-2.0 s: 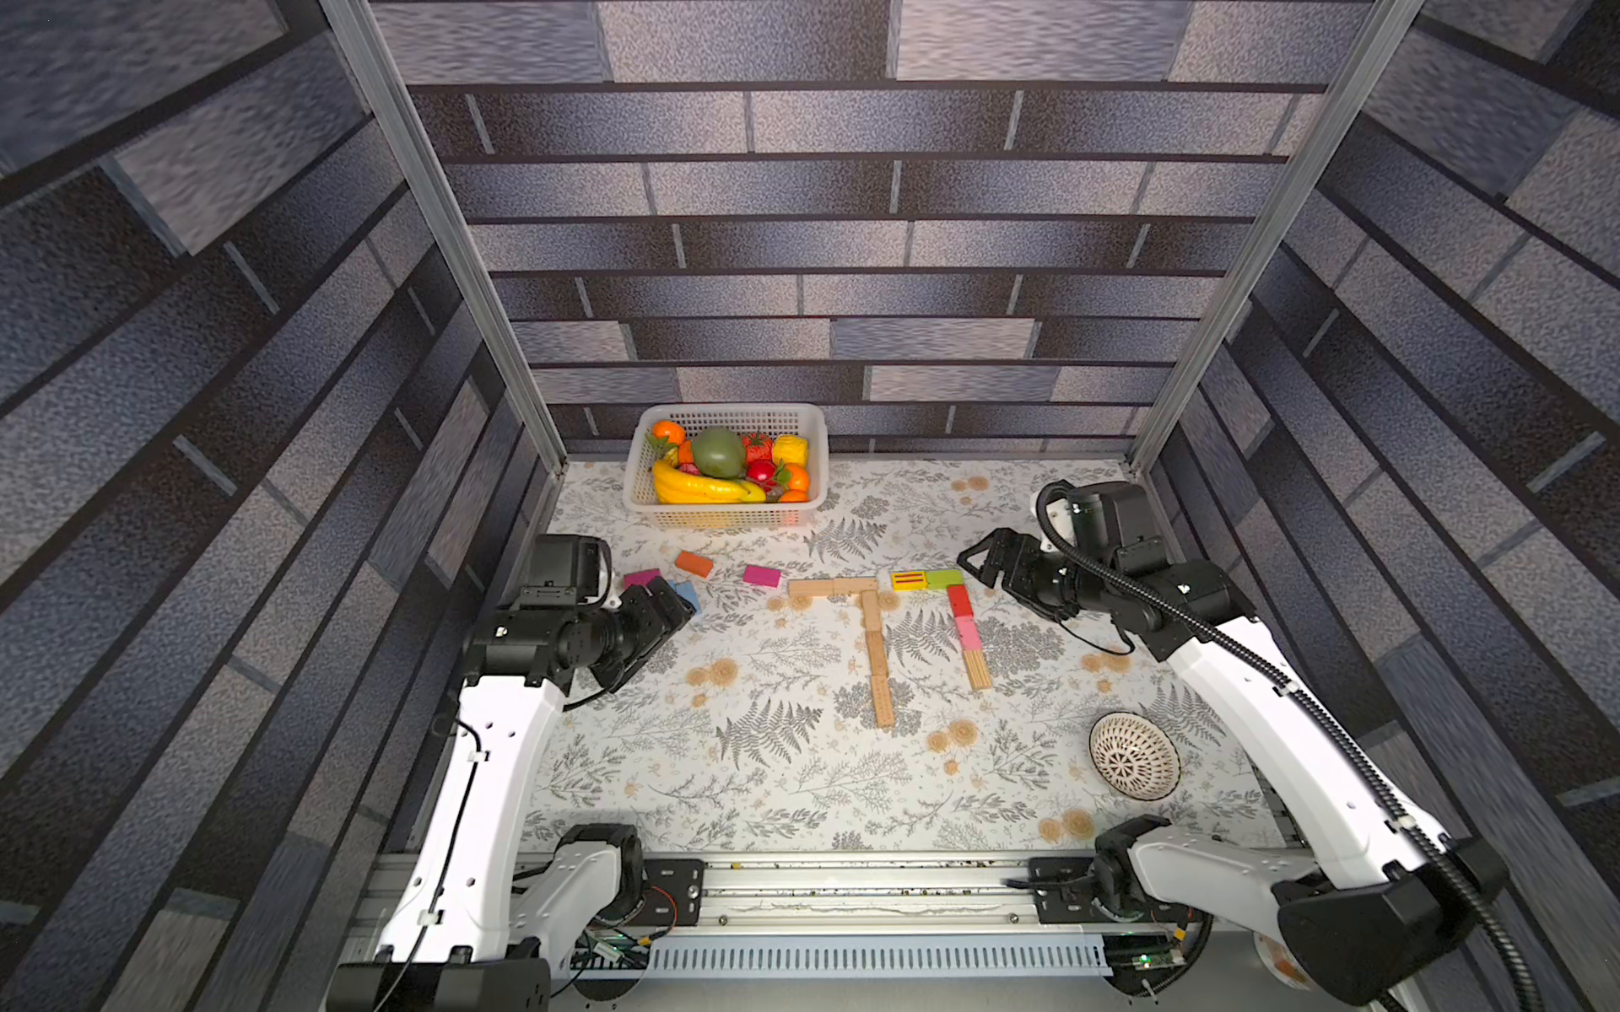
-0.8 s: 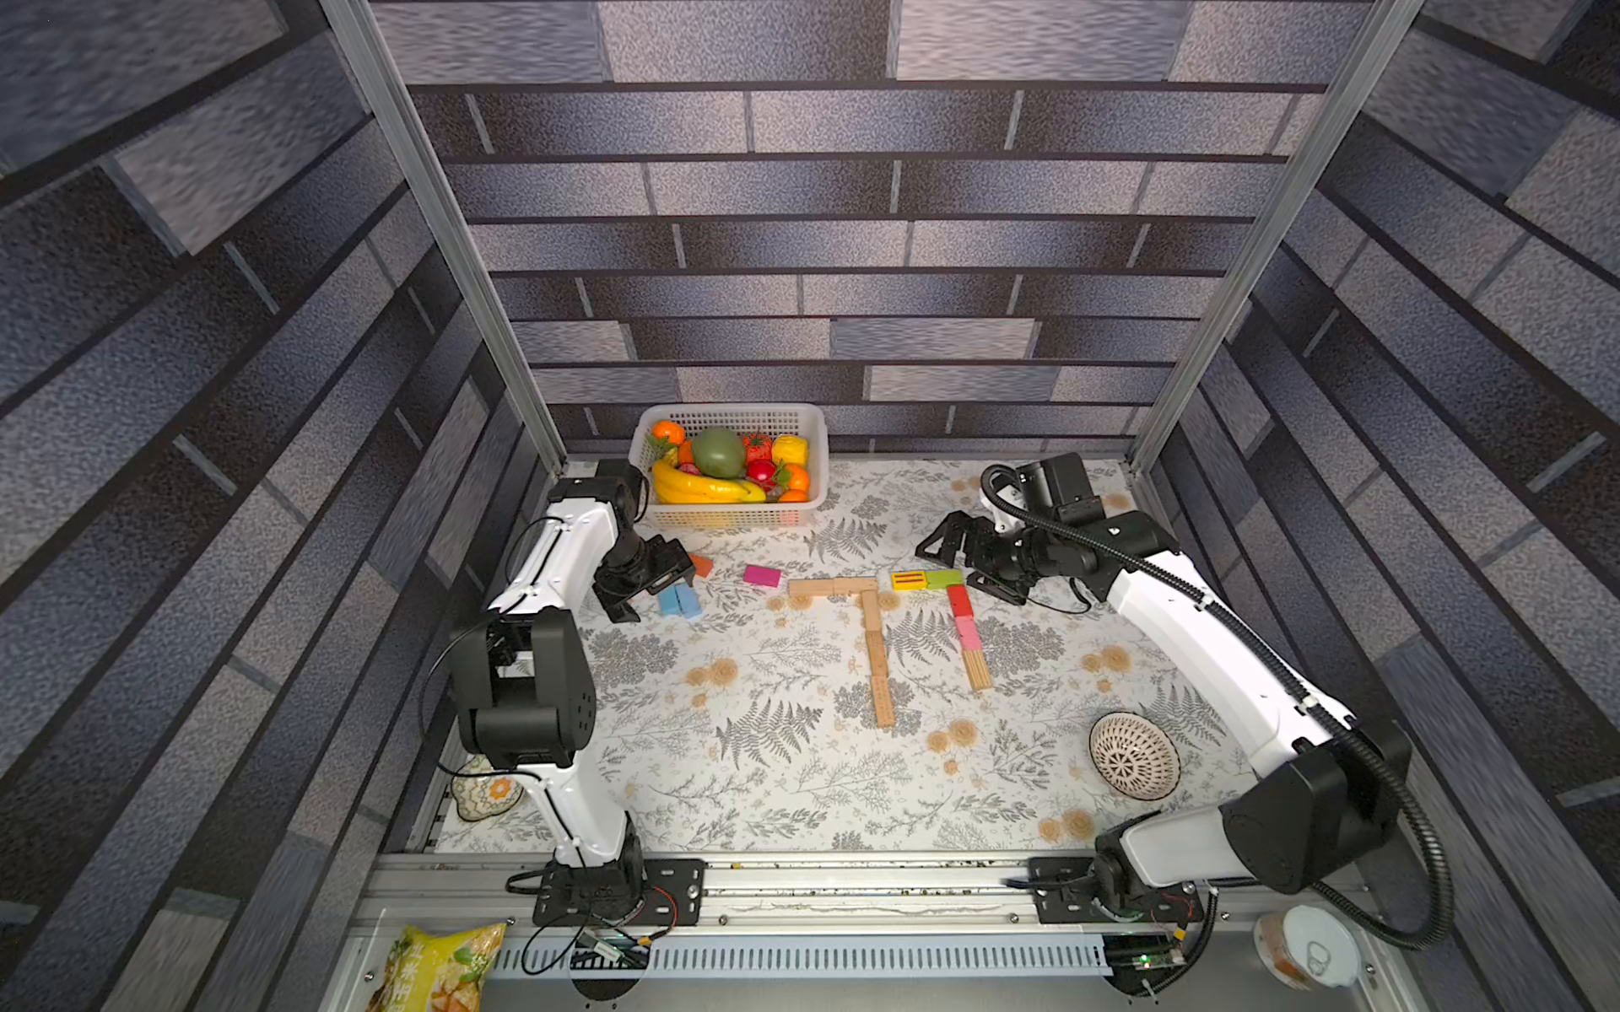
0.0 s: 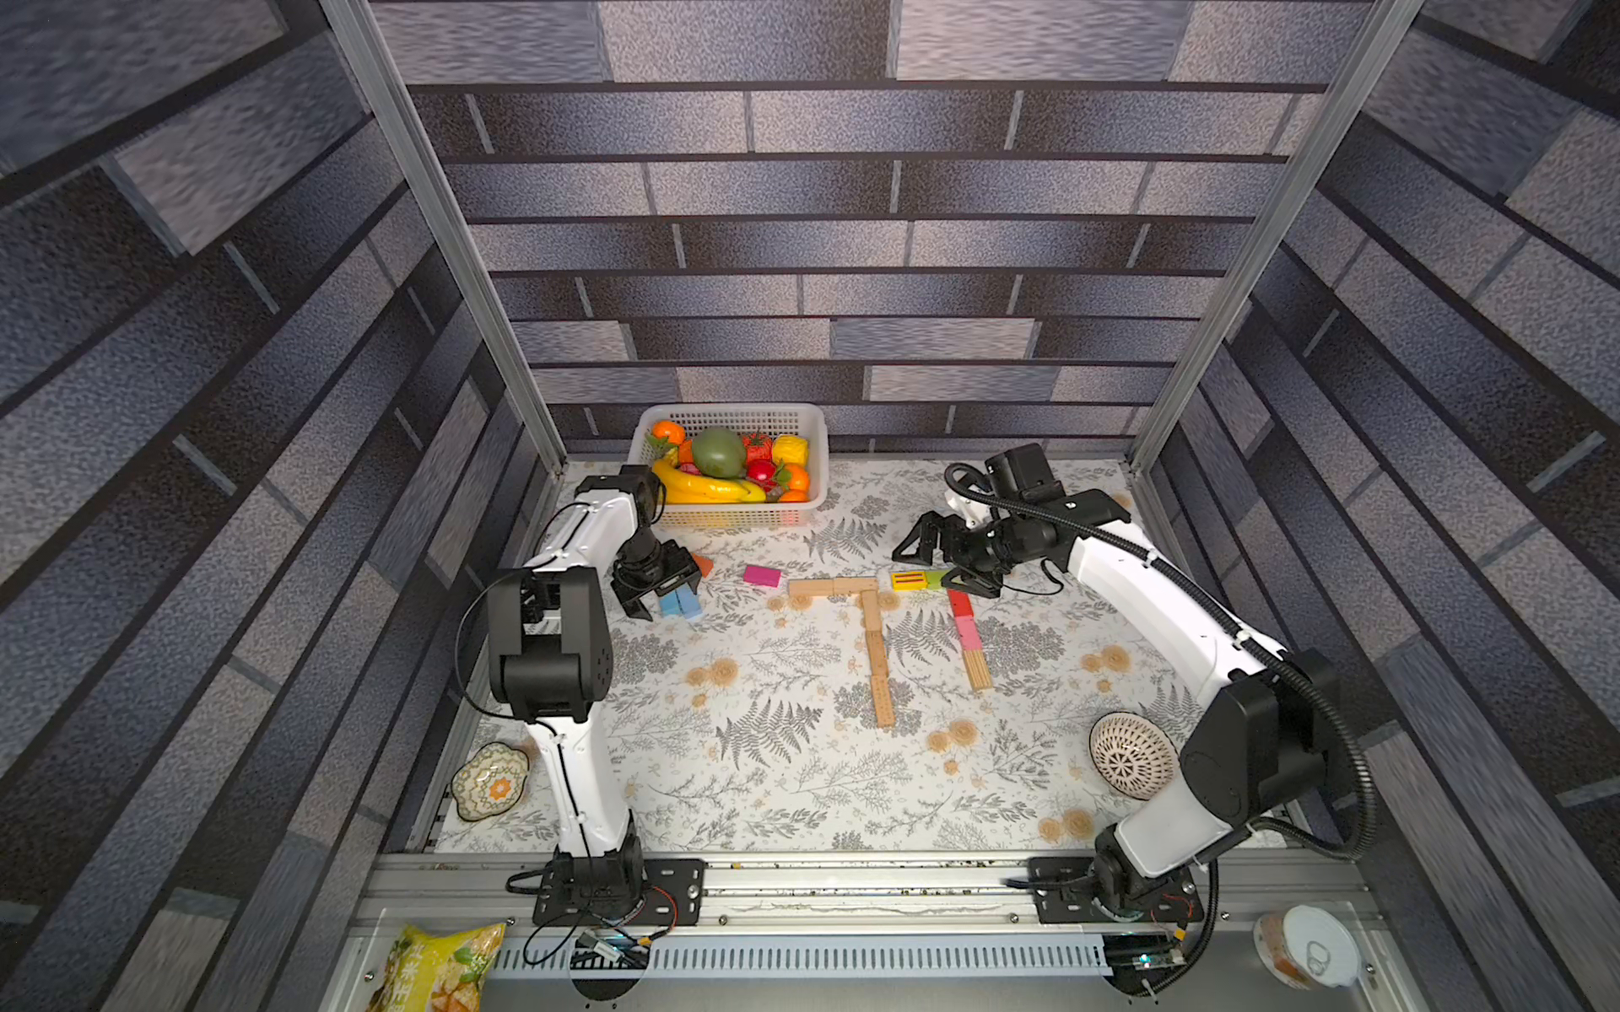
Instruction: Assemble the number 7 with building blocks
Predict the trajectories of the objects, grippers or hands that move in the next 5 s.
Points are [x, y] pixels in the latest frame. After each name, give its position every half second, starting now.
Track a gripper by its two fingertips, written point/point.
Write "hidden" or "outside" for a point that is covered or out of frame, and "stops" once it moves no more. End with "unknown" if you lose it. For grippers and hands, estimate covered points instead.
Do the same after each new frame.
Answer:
blue block: [668, 600] [668, 600] [668, 600] [668, 600] [668, 600] [668, 600] [668, 600] hidden hidden [633, 600] hidden
robot's left gripper: [654, 617]/[695, 592] [676, 571]/[714, 549] [696, 566]/[732, 543] [707, 573]/[740, 548] [696, 562]/[728, 535] [685, 564]/[718, 535] [732, 600]/[754, 583] [684, 609]/[705, 591] [661, 615]/[690, 584] [684, 597]/[711, 566] [682, 587]/[709, 558]
robot's right gripper: [896, 556]/[942, 581] [897, 559]/[945, 583] [896, 563]/[943, 587] [896, 564]/[944, 588] [898, 564]/[945, 590] [895, 570]/[939, 599] [896, 565]/[938, 597] [895, 573]/[937, 604] [871, 570]/[913, 599] stops

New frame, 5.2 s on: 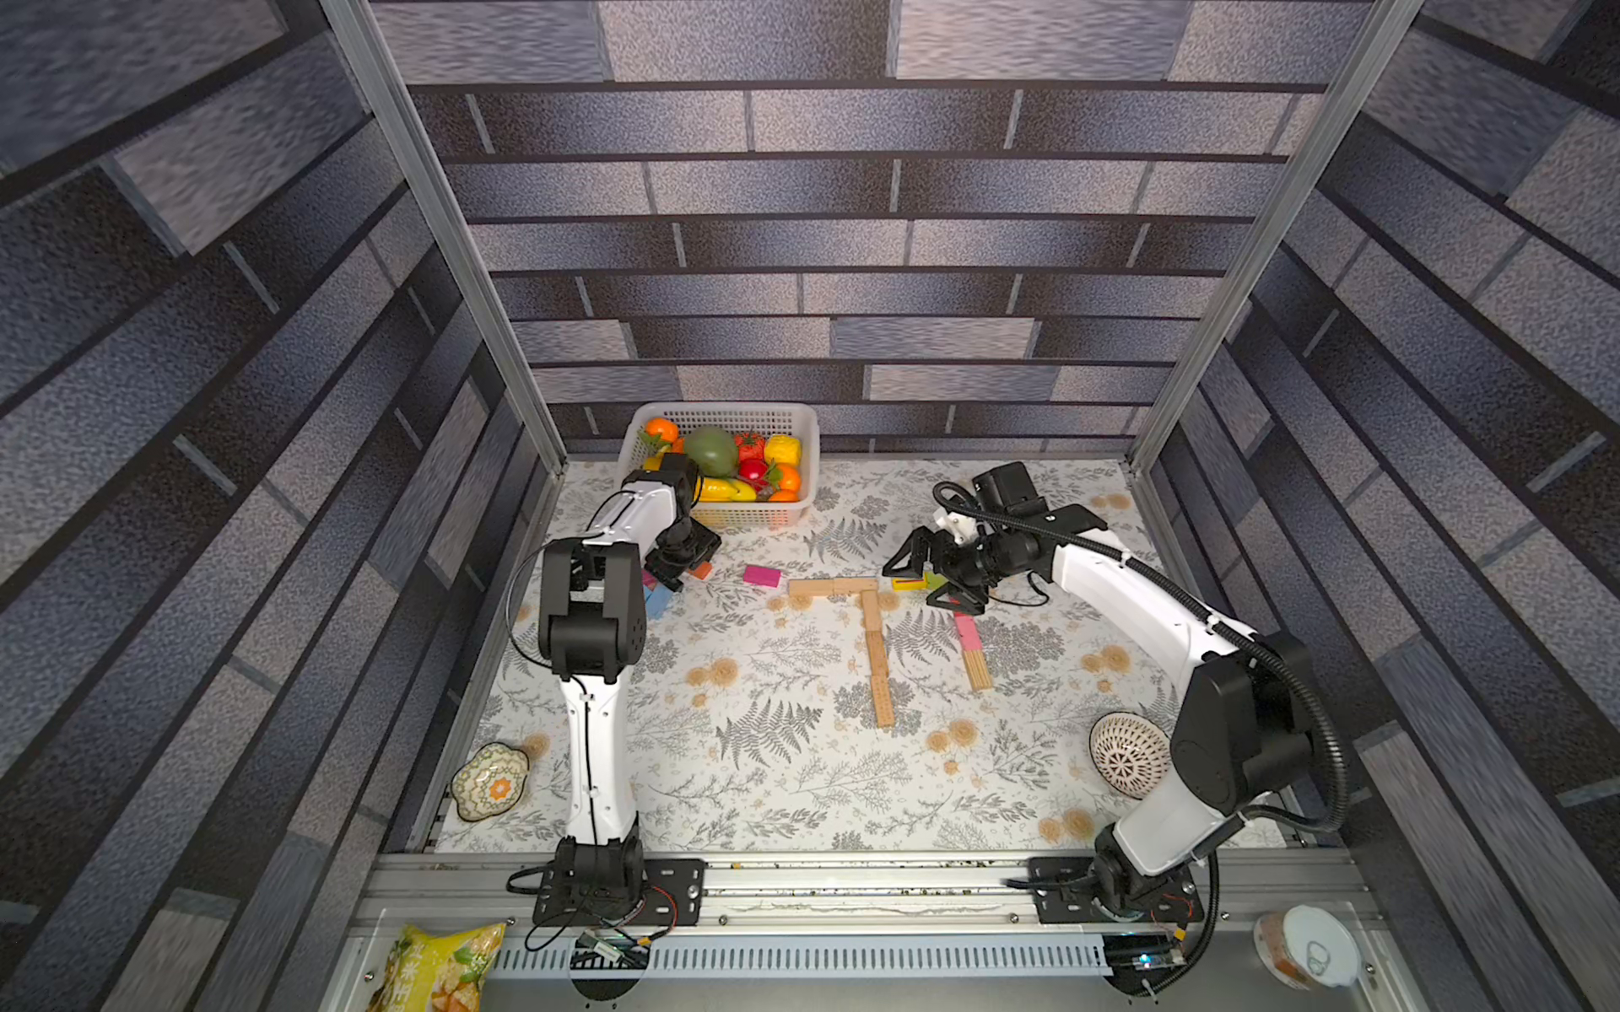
orange block: [696, 567] [711, 588] [727, 608] [742, 637] [751, 682] [739, 676] stops
robot's left gripper: [680, 588]/[707, 560] [684, 588]/[700, 572] [691, 597]/[705, 586] [750, 662]/[769, 658] [732, 690]/[769, 690] [703, 688]/[741, 691] [703, 645]/[746, 643] [642, 691]/[674, 650] stops
robot's right gripper: [886, 571]/[927, 600] [896, 572]/[936, 601] [899, 576]/[939, 605] [914, 579]/[957, 607] [902, 587]/[947, 611] [885, 580]/[932, 599] [865, 581]/[911, 592] [795, 661]/[810, 613] [752, 666]/[749, 616] [745, 587]/[758, 548] [758, 596]/[769, 566]

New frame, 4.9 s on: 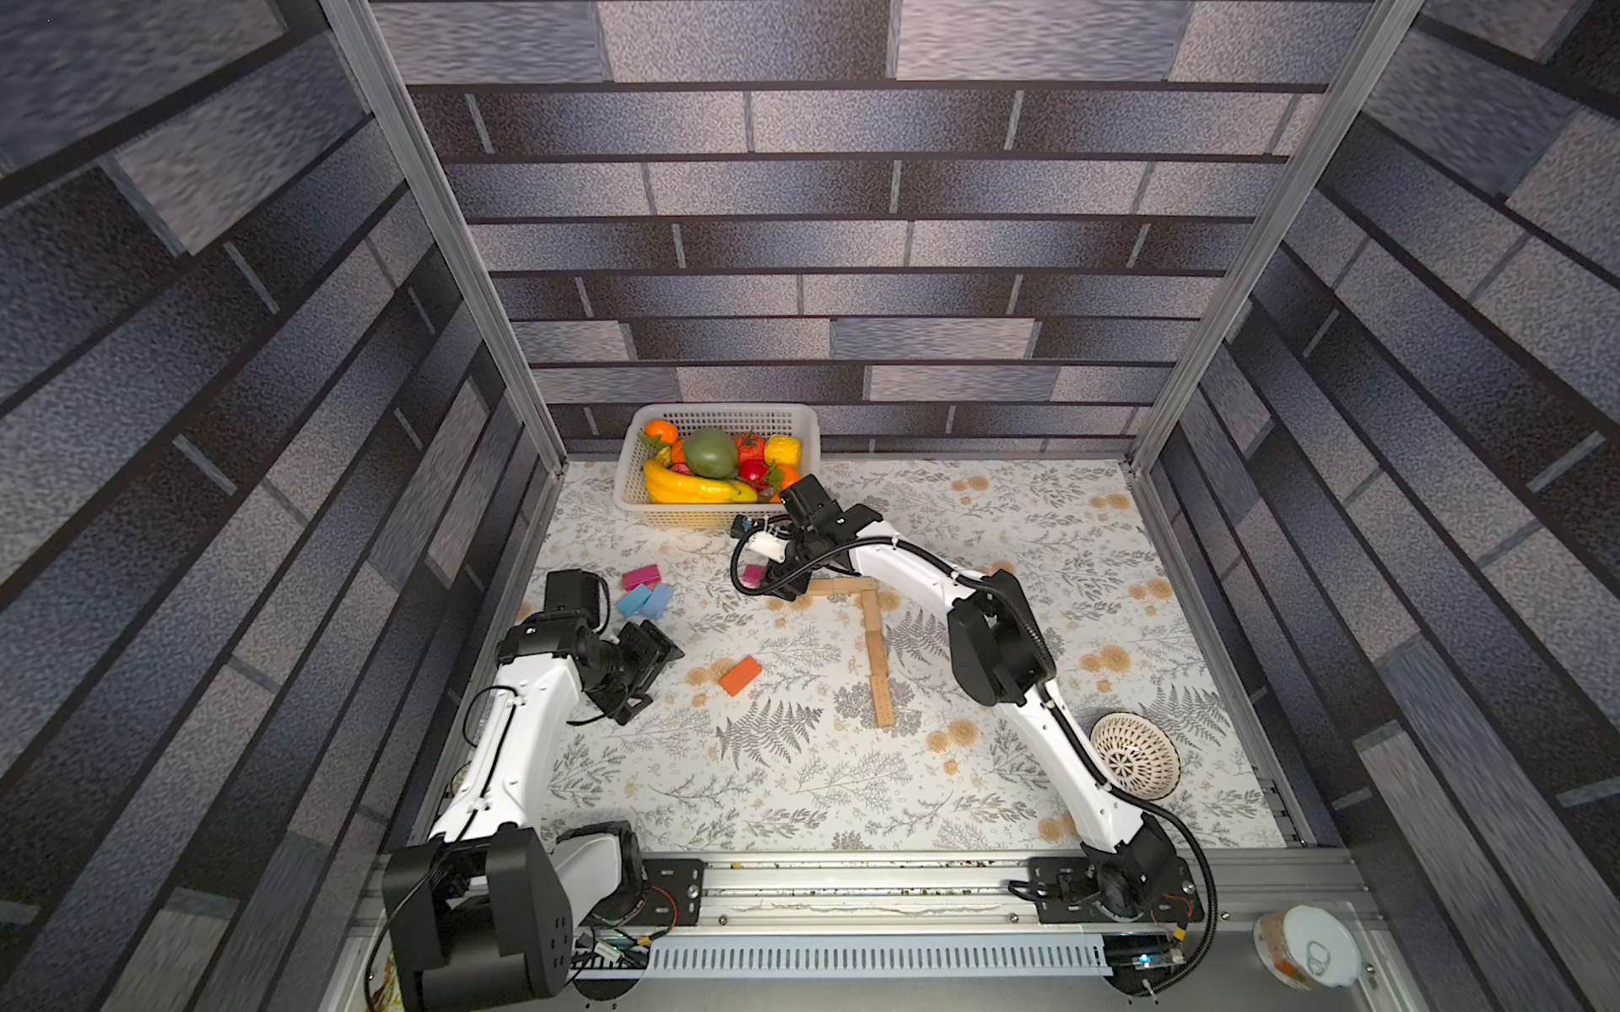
magenta block: [762, 577] [762, 577] [762, 577] [762, 577] [762, 577] [762, 577] [762, 577] [755, 581] [720, 587] [704, 588] hidden
robot's left gripper: [652, 697]/[682, 654] [654, 697]/[684, 654] [654, 699]/[684, 656] [671, 645]/[704, 607] [740, 596]/[756, 558] [750, 589]/[763, 554] [756, 597]/[767, 566] [756, 591]/[761, 575] [720, 601]/[723, 587] [705, 597]/[707, 581] [705, 592]/[712, 561]
robot's right gripper: [757, 592]/[768, 559] [757, 596]/[765, 571] [756, 594]/[764, 570] [748, 535]/[771, 503] [818, 504]/[856, 475] [845, 529]/[884, 500] [857, 536]/[895, 507] [857, 538]/[894, 509] [852, 538]/[886, 510] [848, 536]/[882, 511] [841, 549]/[884, 518]

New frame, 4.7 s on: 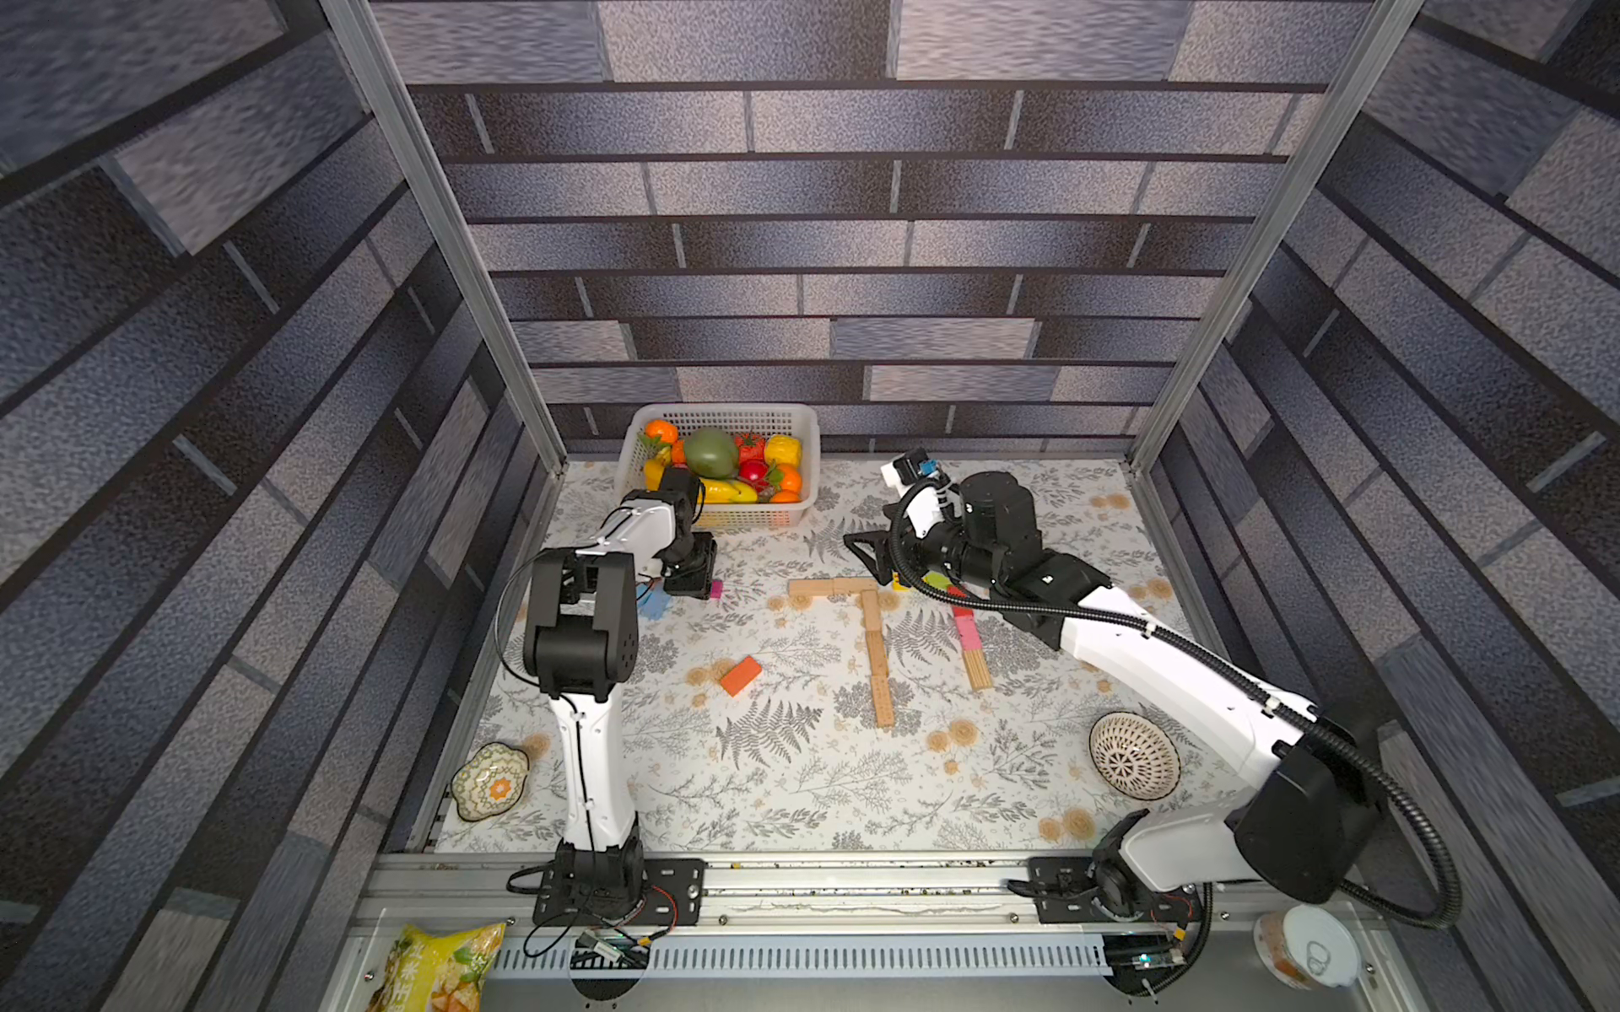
light blue block: [658, 600] hidden hidden hidden hidden [658, 600] [657, 600] [655, 599] [667, 585] [713, 581] [748, 603]
robot's left gripper: [706, 598]/[709, 573] [685, 573]/[704, 535] [662, 630]/[704, 610] [713, 662]/[757, 668] [648, 628]/[690, 619] [640, 629]/[678, 621] [632, 613]/[670, 606] [640, 606]/[669, 600] [644, 615]/[661, 611] [719, 590]/[737, 591] [738, 613]/[754, 618]
robot's right gripper: [846, 538]/[883, 511] [842, 552]/[890, 520] [841, 536]/[890, 503] [842, 536]/[891, 506] [851, 547]/[901, 521] [850, 545]/[901, 518] [851, 541]/[902, 514] [847, 534]/[899, 507] [846, 532]/[898, 508] [855, 524]/[910, 498] [878, 531]/[934, 502]

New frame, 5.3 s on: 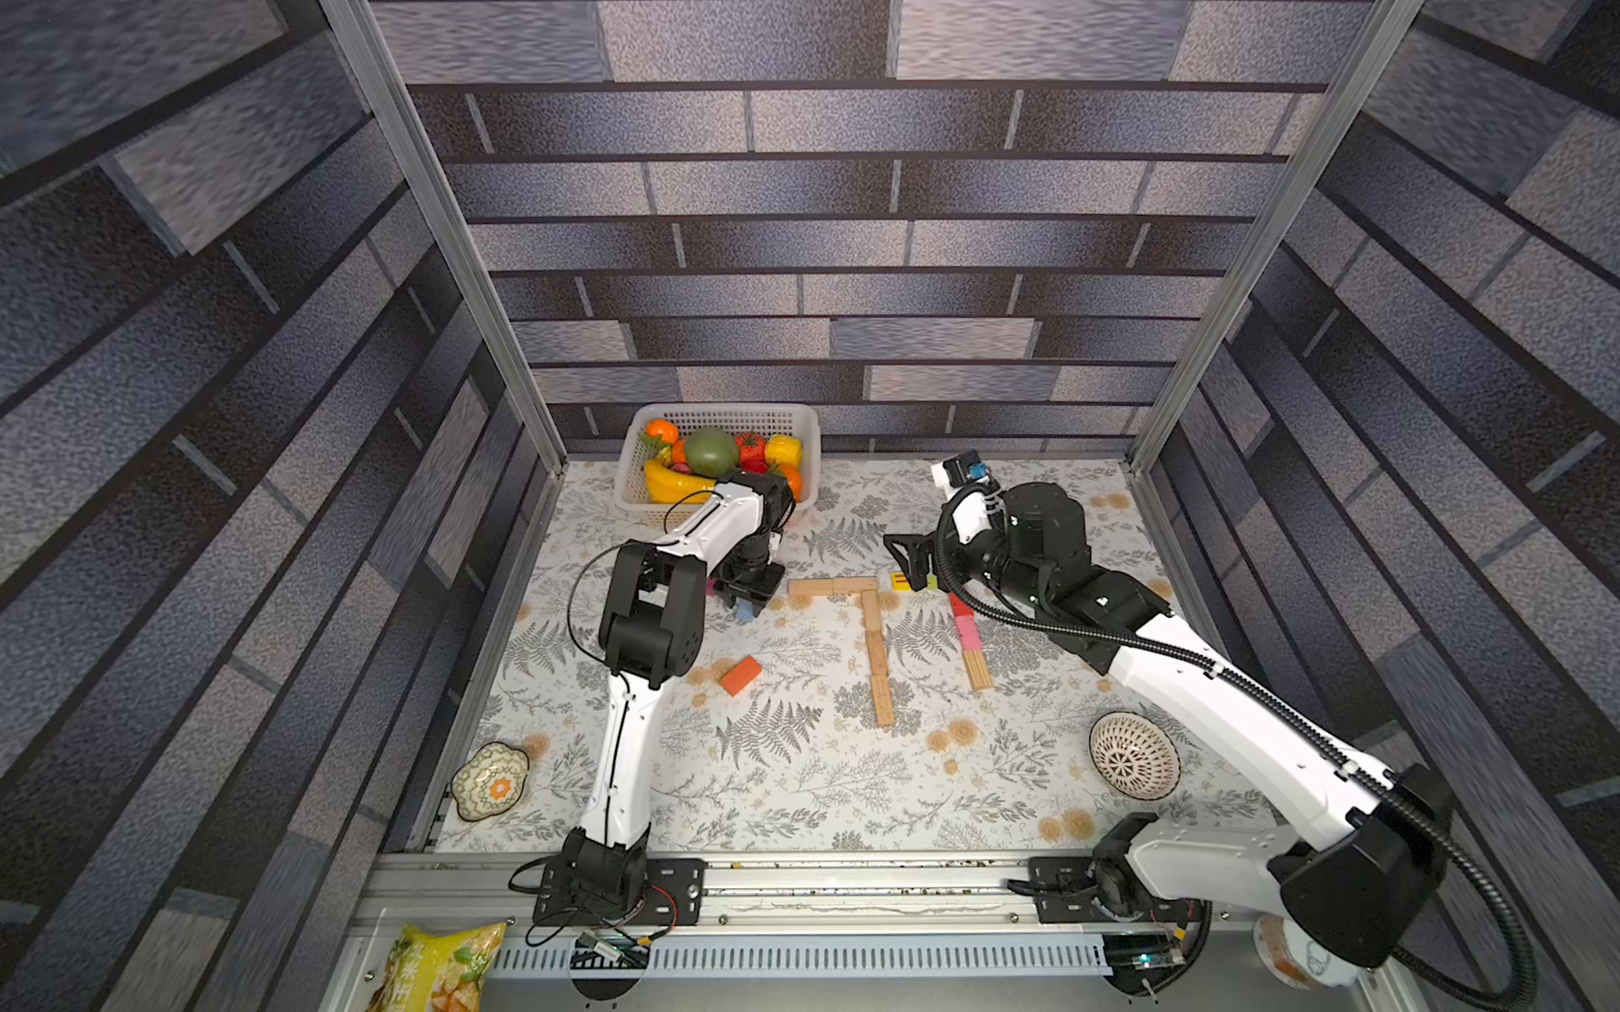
robot's left gripper: [733, 605]/[756, 613] [720, 577]/[755, 587] [605, 624]/[658, 594] [621, 643]/[673, 612] [620, 638]/[676, 611] [618, 641]/[675, 615] [617, 642]/[674, 615] [617, 645]/[674, 618] [618, 645]/[676, 619] [638, 651]/[681, 617] [679, 634]/[682, 627]
robot's right gripper: [886, 538]/[941, 509] [862, 544]/[913, 534] [755, 598]/[802, 615] [722, 617]/[770, 636] [704, 595]/[750, 615] [697, 585]/[741, 609] [692, 577]/[733, 604] [691, 571]/[732, 599] [689, 566]/[728, 596] [736, 553]/[780, 580] [863, 512]/[906, 541]

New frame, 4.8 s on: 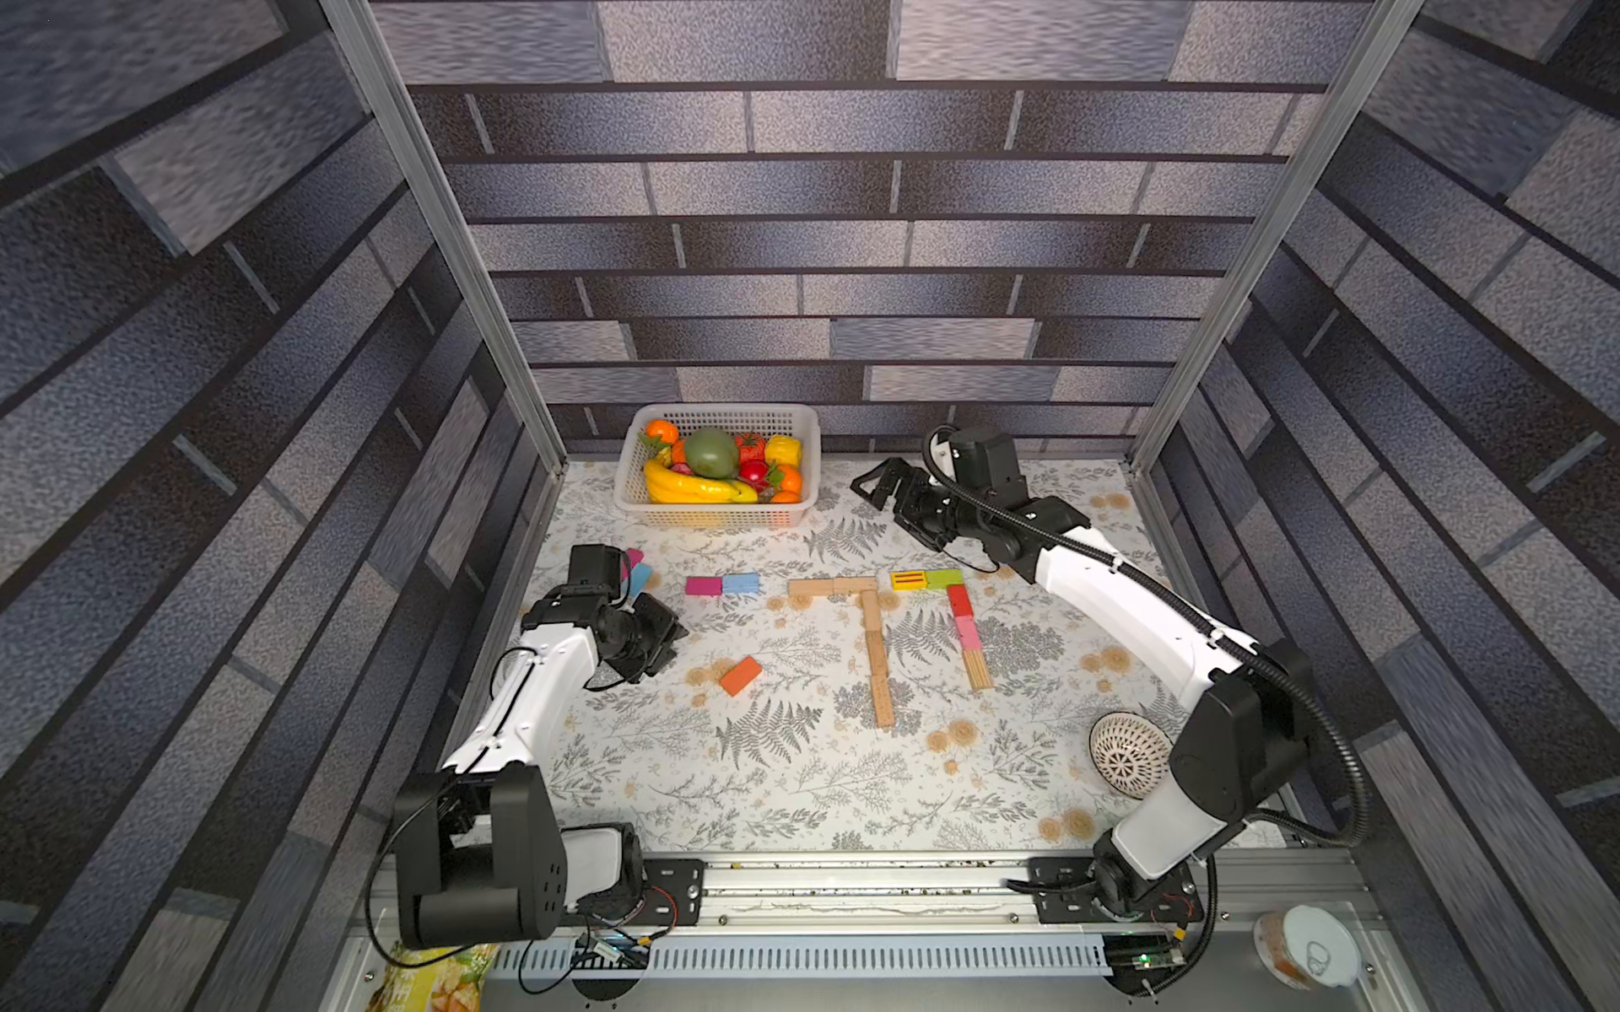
robot's left gripper: [673, 651]/[685, 632] [693, 624]/[693, 623] [704, 604]/[704, 603] [716, 599]/[716, 599] [718, 597]/[718, 597] [715, 598]/[715, 598] [729, 623]/[739, 603] [612, 593]/[645, 560] [599, 575]/[640, 551] [622, 585]/[662, 570] [627, 585]/[651, 577]
robot's right gripper: [849, 488]/[890, 518] [893, 505]/[935, 536] [917, 498]/[956, 531] [917, 500]/[955, 533] [917, 509]/[955, 542] [917, 507]/[954, 542] [916, 506]/[953, 541] [908, 513]/[944, 547] stops

